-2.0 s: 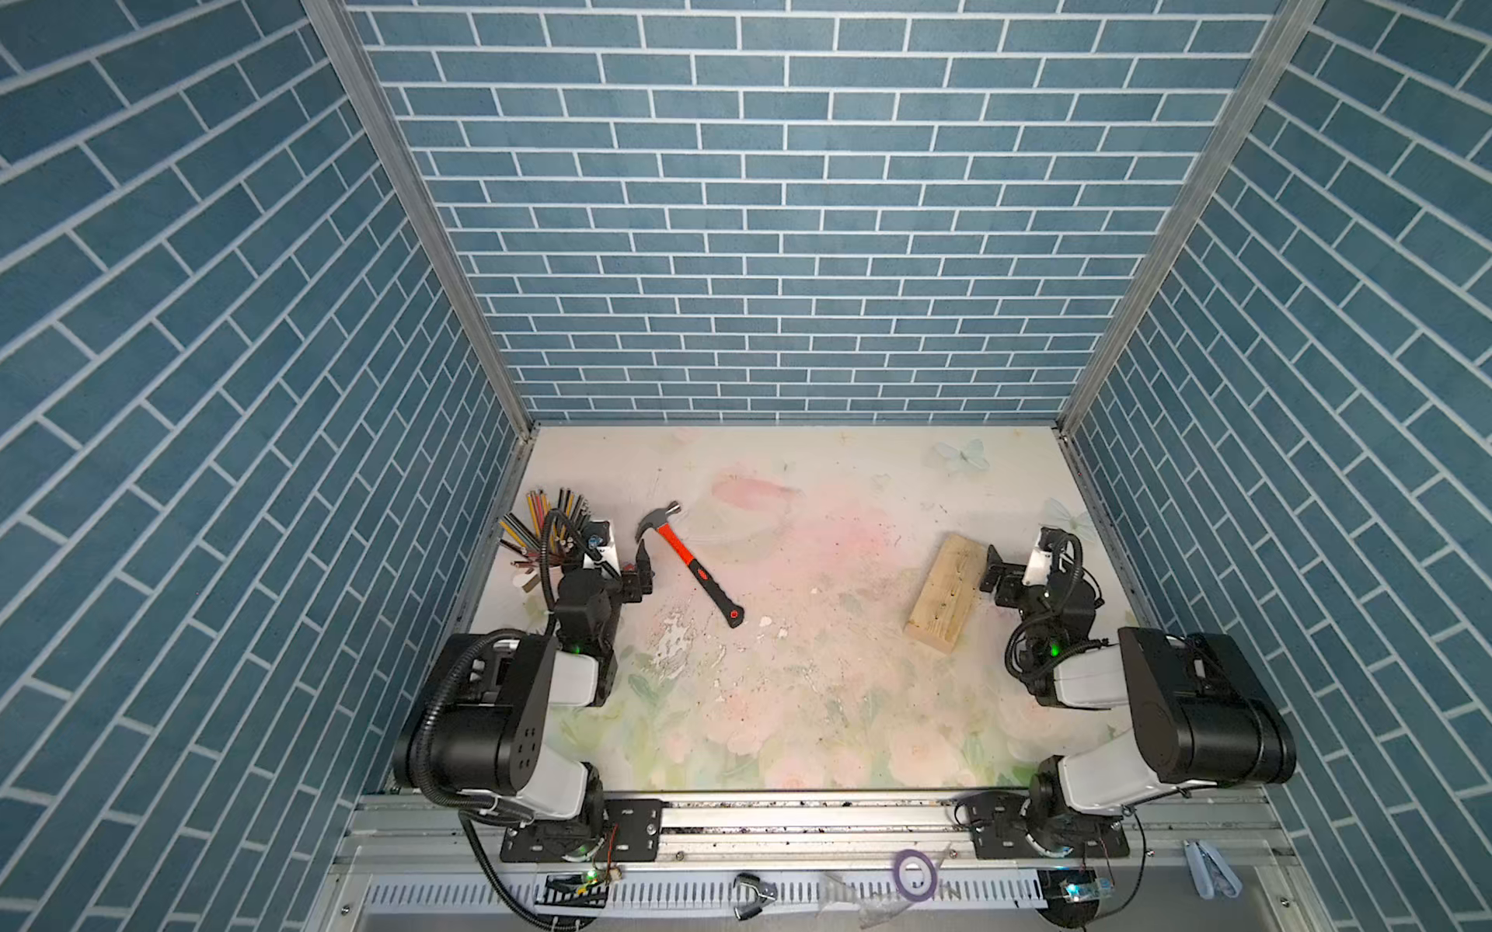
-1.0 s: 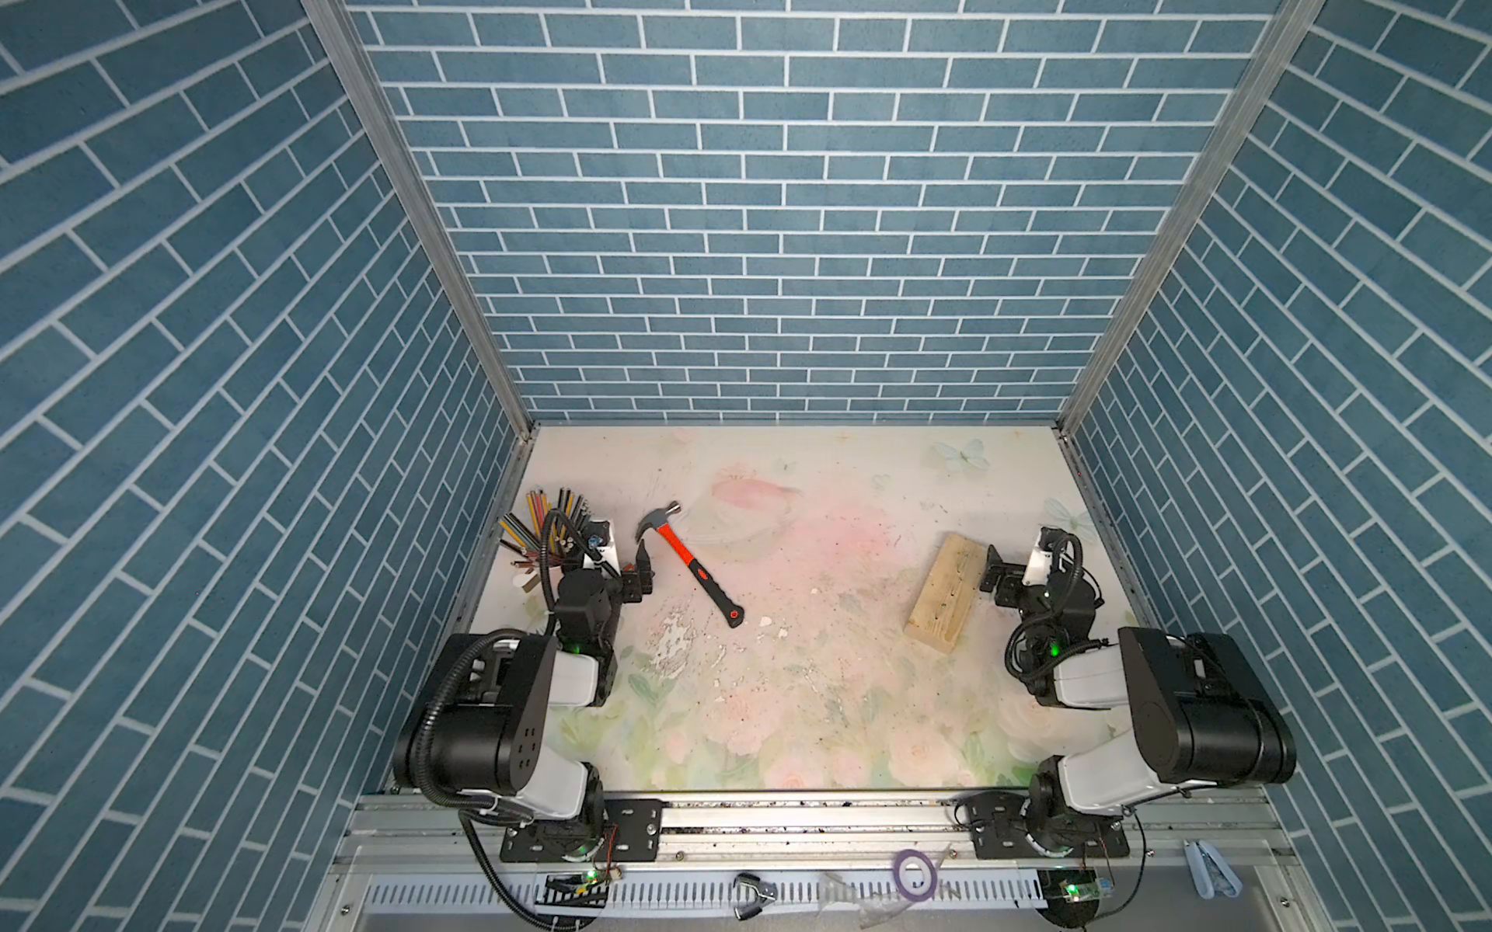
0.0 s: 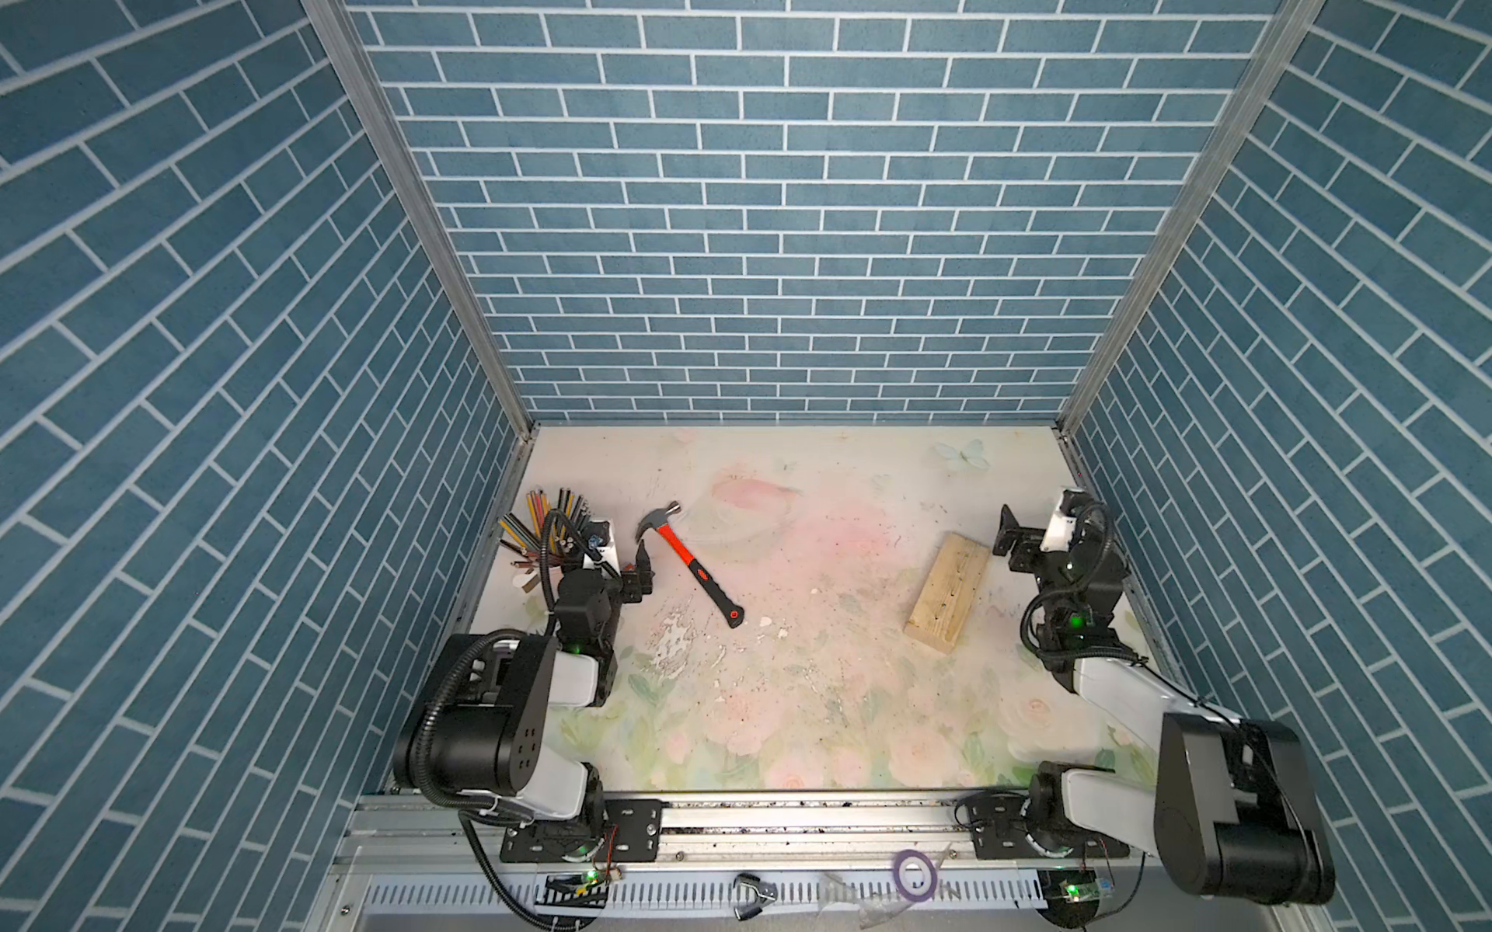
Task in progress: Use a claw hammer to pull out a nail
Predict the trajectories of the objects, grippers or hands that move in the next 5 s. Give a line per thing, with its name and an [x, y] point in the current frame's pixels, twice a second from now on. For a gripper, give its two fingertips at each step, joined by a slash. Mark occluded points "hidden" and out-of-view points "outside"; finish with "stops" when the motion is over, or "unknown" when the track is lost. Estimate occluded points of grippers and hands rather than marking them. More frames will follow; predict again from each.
orange and black claw hammer: [692, 562] [692, 562] [692, 562] [692, 562] [692, 562] [712, 565] [737, 569] [762, 572] [784, 571] [799, 560] [808, 551]
robot's left gripper: [593, 543]/[642, 543] [638, 479]/[692, 483] [743, 532]/[781, 521] [753, 530]/[789, 515] [690, 573]/[732, 553] [693, 582]/[727, 570] [730, 573]/[742, 572] [754, 587]/[766, 590] [771, 585]/[783, 590] [785, 567]/[797, 572] [793, 559]/[805, 564]
robot's right gripper: [1006, 509]/[1067, 516] [979, 481]/[1025, 498] [880, 498]/[910, 511] [880, 483]/[912, 498] [912, 462]/[958, 475] [924, 462]/[973, 476] [927, 462]/[977, 477] [918, 469]/[968, 482] [873, 485]/[909, 495] [827, 525]/[849, 541] [815, 536]/[832, 555]

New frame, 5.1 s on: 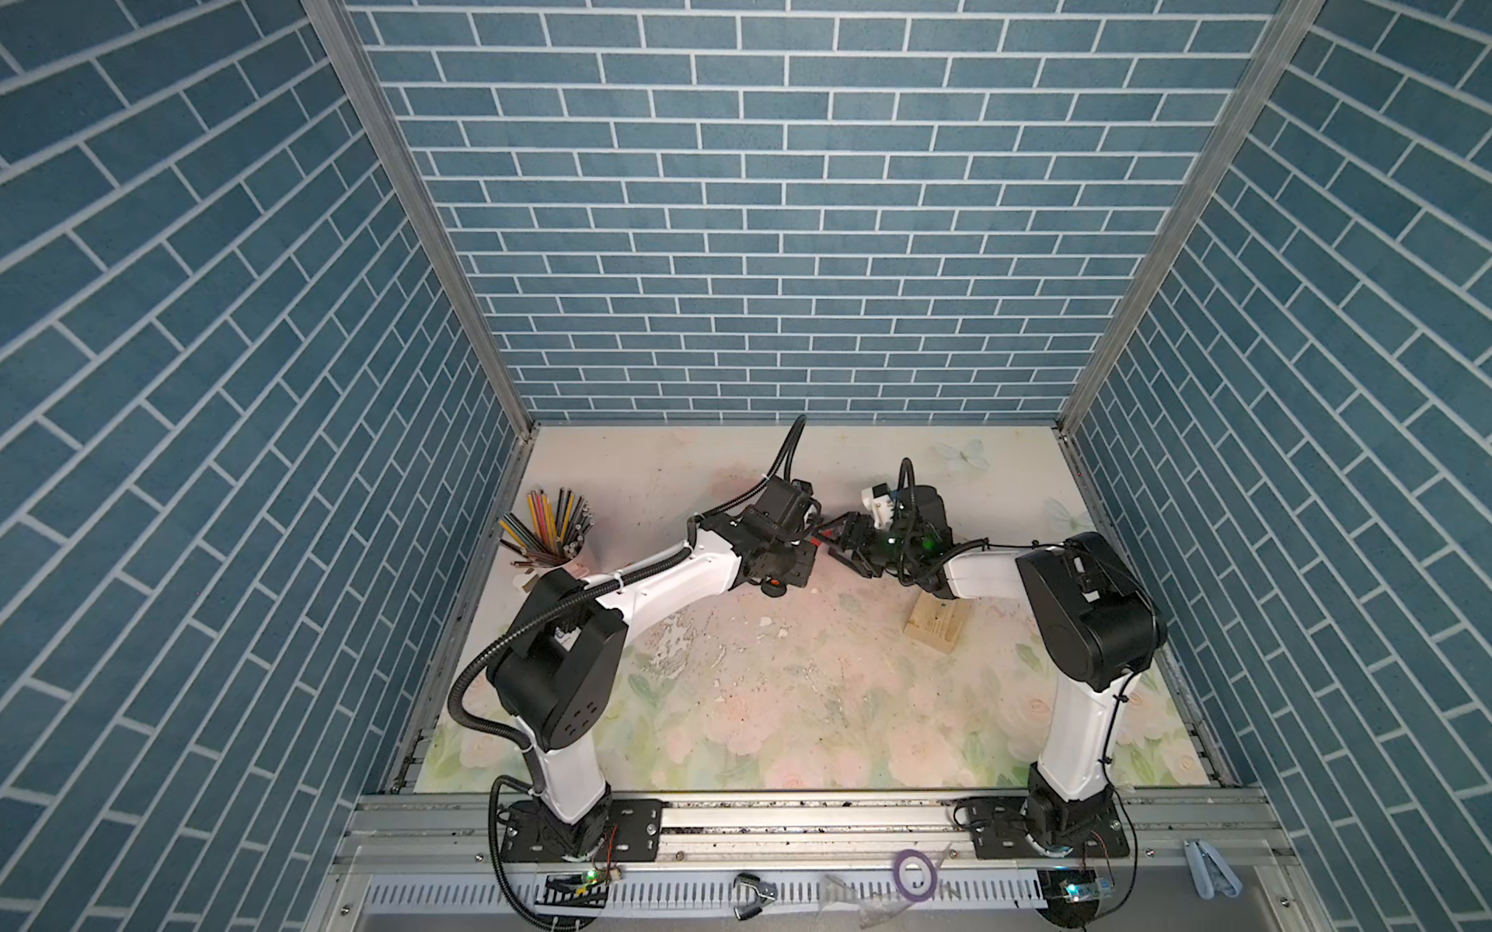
orange and black claw hammer: [809, 550] [812, 547] [817, 545] [831, 538] [855, 514] [861, 528] [862, 524] [860, 522] [858, 515] [849, 502] [833, 484]
robot's left gripper: [794, 558]/[806, 562] [801, 558]/[813, 562] [811, 553]/[821, 556] [789, 512]/[825, 519] [744, 476]/[780, 474] [781, 472]/[806, 479] [799, 467]/[816, 473] [816, 460]/[821, 462] [819, 457]/[823, 458] [819, 466]/[824, 465] [794, 442]/[800, 438]
robot's right gripper: [813, 533]/[828, 552] [809, 530]/[817, 549] [807, 521]/[810, 527] [816, 518]/[820, 521] [836, 492]/[838, 493] [837, 513]/[839, 513] [834, 509]/[834, 509] [829, 507]/[829, 507] [830, 504]/[829, 504] [853, 477]/[854, 479] [878, 456]/[884, 463]

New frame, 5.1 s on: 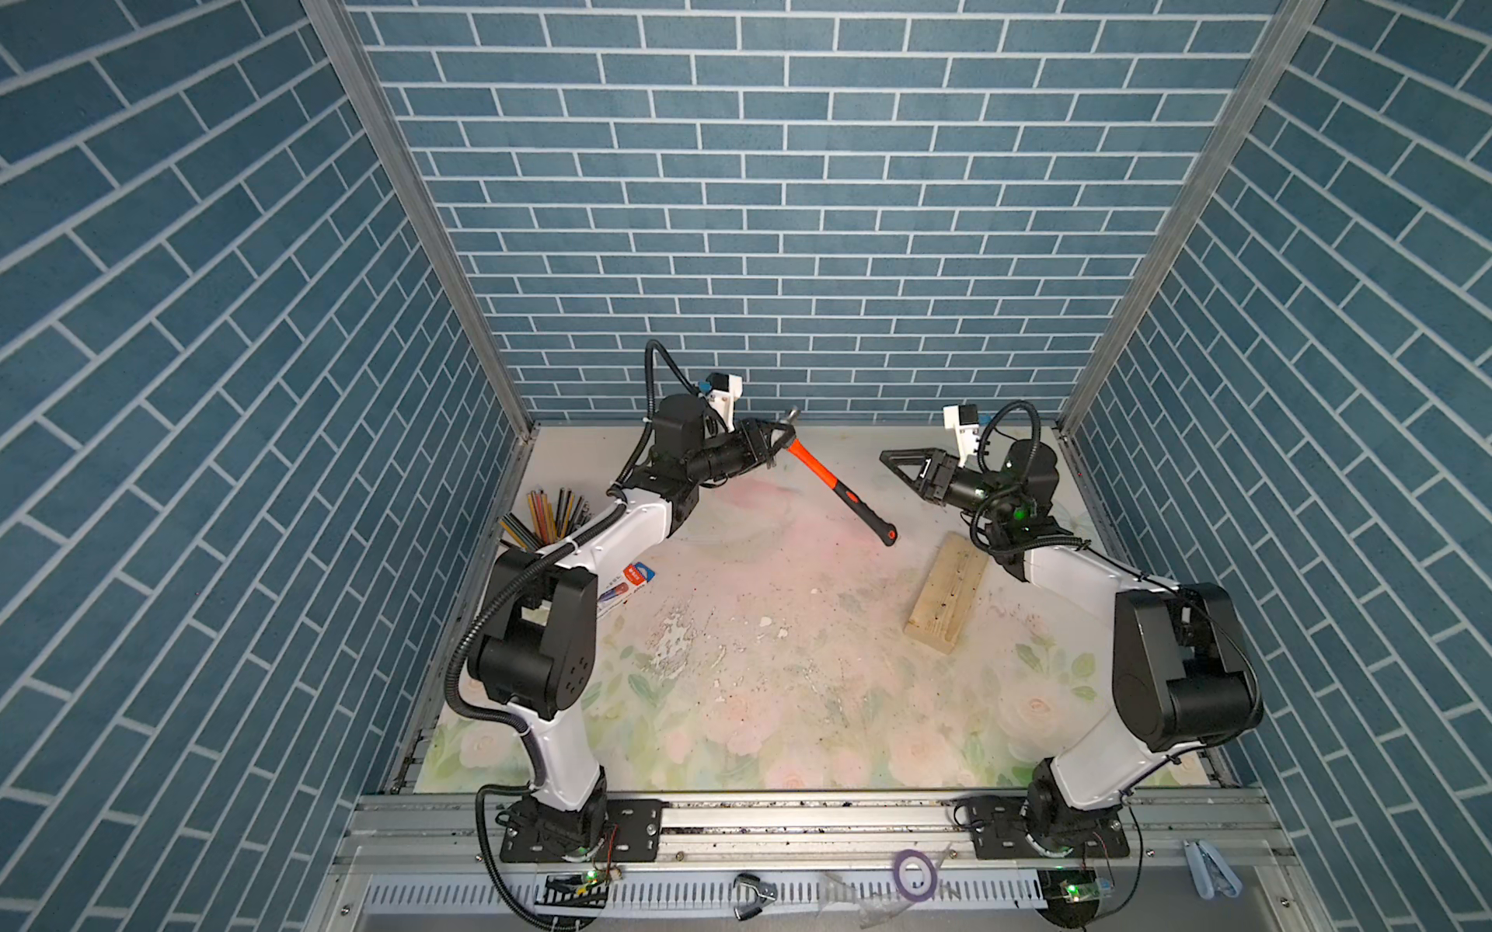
orange and black claw hammer: [830, 480] [817, 449] [813, 432] [823, 429] [831, 429] [862, 428] [900, 426] [952, 440] [1004, 454] [1068, 474] [1091, 487]
robot's left gripper: [788, 432]/[793, 429] [762, 418]/[766, 412] [742, 406]/[745, 400] [756, 419]/[758, 413] [765, 427]/[765, 421] [776, 428]/[782, 413] [788, 437]/[816, 419] [852, 479]/[881, 478] [883, 467]/[919, 470] [937, 549]/[982, 573] [942, 576]/[987, 603]
robot's right gripper: [883, 455]/[890, 463] [866, 449]/[871, 462] [855, 450]/[857, 467] [867, 413]/[865, 422] [884, 407]/[881, 411] [898, 398]/[897, 402] [938, 399]/[942, 403] [989, 403]/[997, 408] [1026, 420]/[1037, 423] [1094, 437]/[1109, 441] [1119, 455]/[1135, 459]

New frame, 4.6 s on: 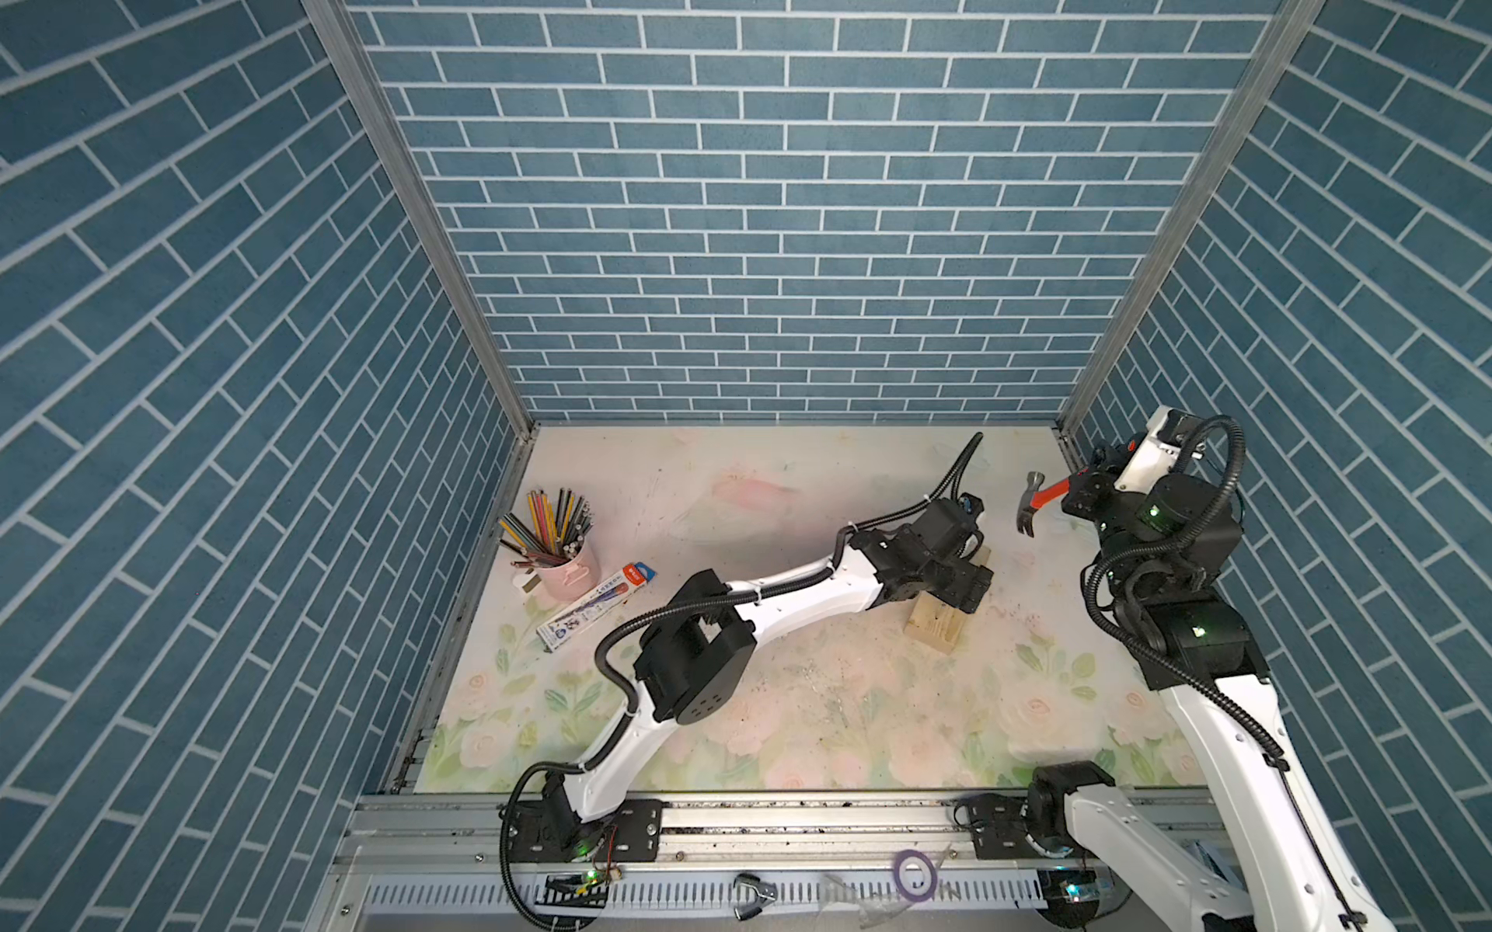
orange and black claw hammer: [1079, 478] [1093, 489] [1086, 493] [1079, 496] [1053, 488] [1007, 466] [989, 457] [995, 457] [993, 458] [986, 461] [899, 478]
wooden block: [947, 592] [947, 592] [944, 590] [941, 588] [895, 579] [825, 568] [824, 574] [832, 584] [839, 586] stops
robot's left gripper: [941, 559]/[986, 583] [936, 583]/[980, 611] [922, 583]/[965, 611] [919, 589]/[961, 616] [861, 581]/[905, 598] [784, 587]/[830, 591] [799, 595]/[847, 597] [807, 597]/[855, 597] [829, 607]/[877, 611] [795, 549]/[839, 543] [788, 556]/[820, 542]
robot's right gripper: [1101, 442]/[1117, 447] [1118, 456]/[1133, 461] [1117, 466]/[1133, 471] [1113, 466]/[1129, 471] [1076, 458]/[1090, 461] [1016, 421]/[1028, 423] [1001, 416]/[1013, 418] [1008, 419]/[1020, 421] [1017, 429]/[1030, 431] [1002, 429]/[1015, 430] [906, 450]/[916, 449]

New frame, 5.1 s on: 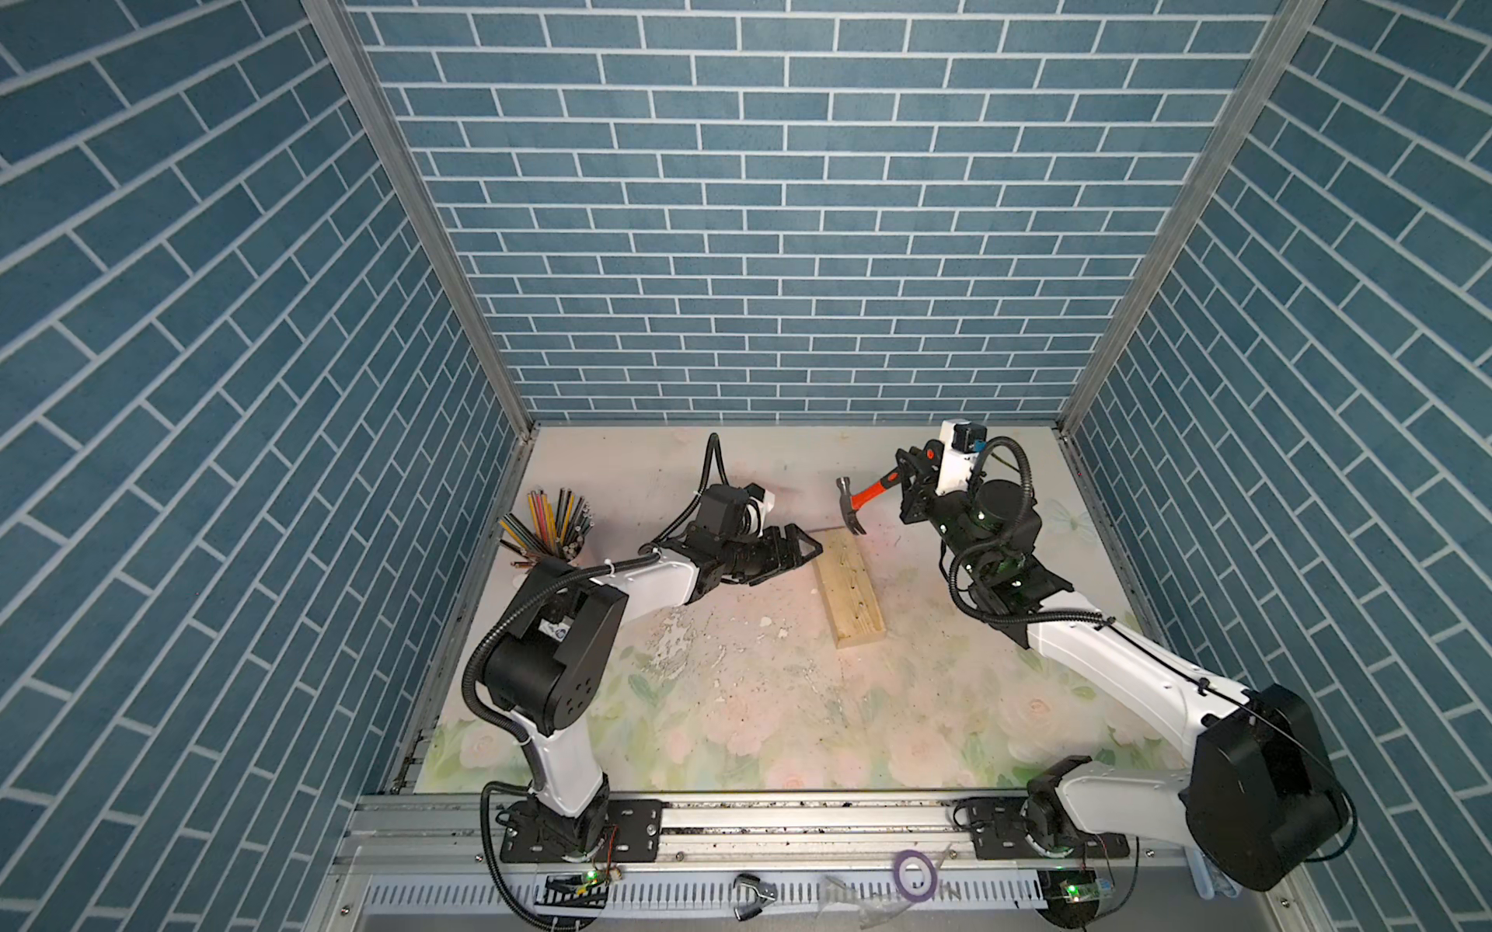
orange and black claw hammer: [888, 480] [875, 488] [872, 491] [864, 503] [860, 506] [860, 507] [860, 508] [858, 507] [856, 504] stops
robot's left gripper: [790, 562]/[821, 549] [807, 583]/[832, 571] [823, 596]/[839, 587] stops
robot's right gripper: [900, 451]/[910, 450] [883, 457]/[894, 456] [881, 465]/[891, 464] [872, 476]/[882, 475] [862, 485]/[873, 482] [866, 481]/[877, 479] [861, 487]/[872, 485] [860, 482]/[872, 480] [854, 466]/[865, 464] [852, 463]/[863, 461] [848, 455]/[859, 453]

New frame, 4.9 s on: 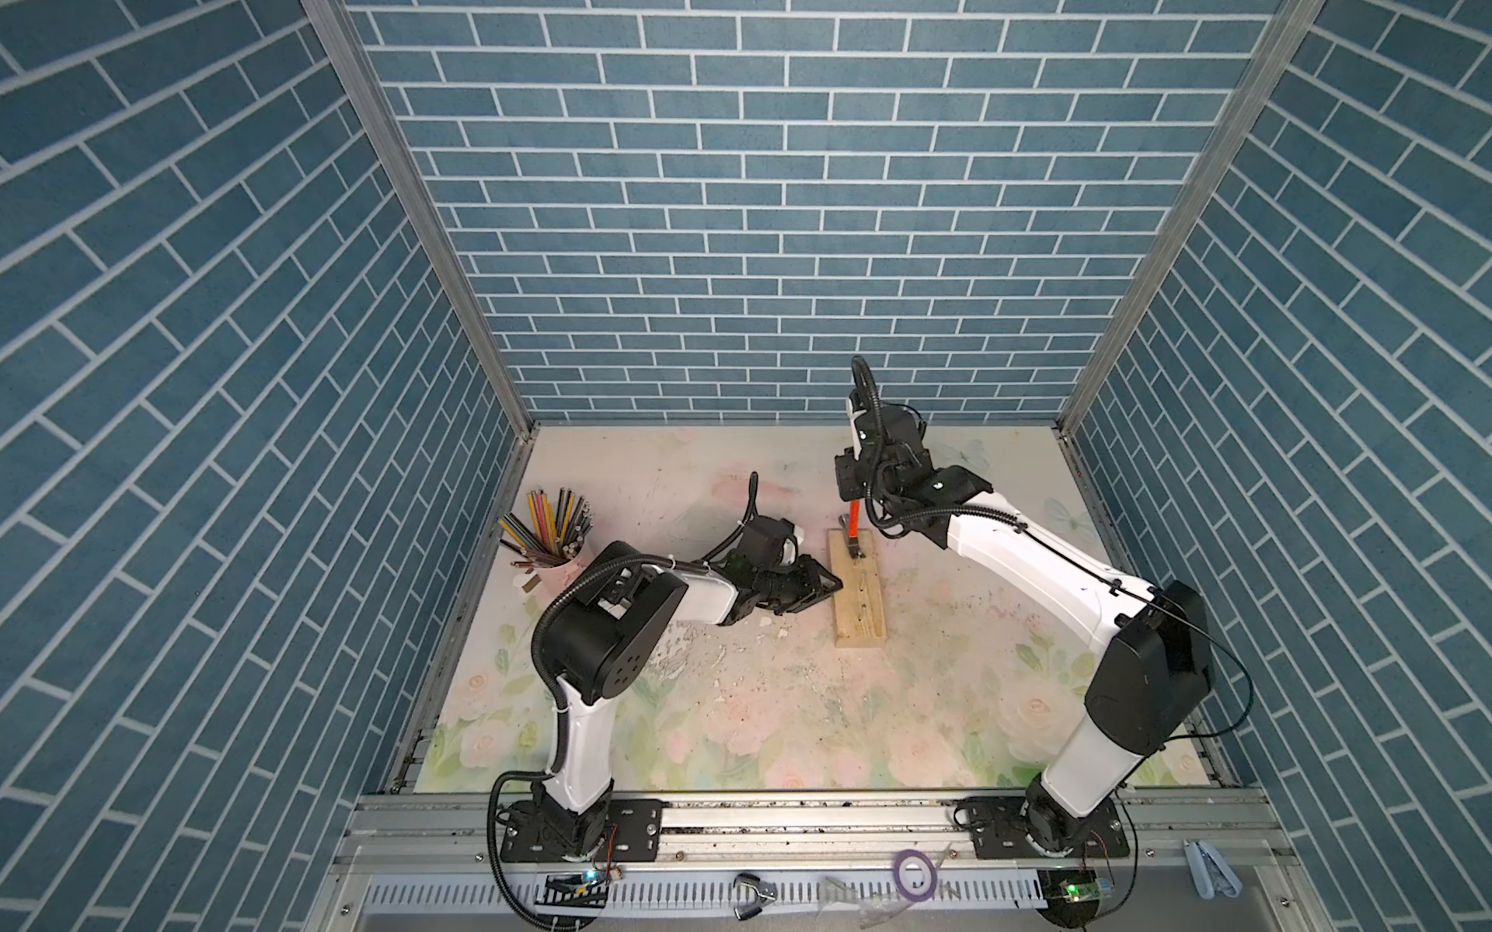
orange and black claw hammer: [856, 494] [852, 491] [851, 487] [852, 482] [858, 477] [863, 466] [866, 453] [863, 441] [859, 432] stops
robot's left gripper: [829, 592]/[840, 586] [829, 592]/[840, 586] [827, 587]/[840, 582] [825, 585]/[839, 581] [823, 580]/[838, 576] [820, 577]/[839, 573] [796, 579]/[830, 576] [814, 541]/[850, 551] [830, 517]/[864, 536] [836, 510]/[866, 528] [845, 509]/[860, 516]
robot's right gripper: [849, 456]/[860, 453] [846, 449]/[857, 447] [841, 446]/[852, 443] [839, 443]/[850, 440] [846, 438]/[857, 435] [851, 421]/[862, 418] [861, 414]/[872, 411] [860, 400]/[871, 398] [860, 387]/[871, 386] [865, 382]/[876, 380] [870, 378]/[881, 376]

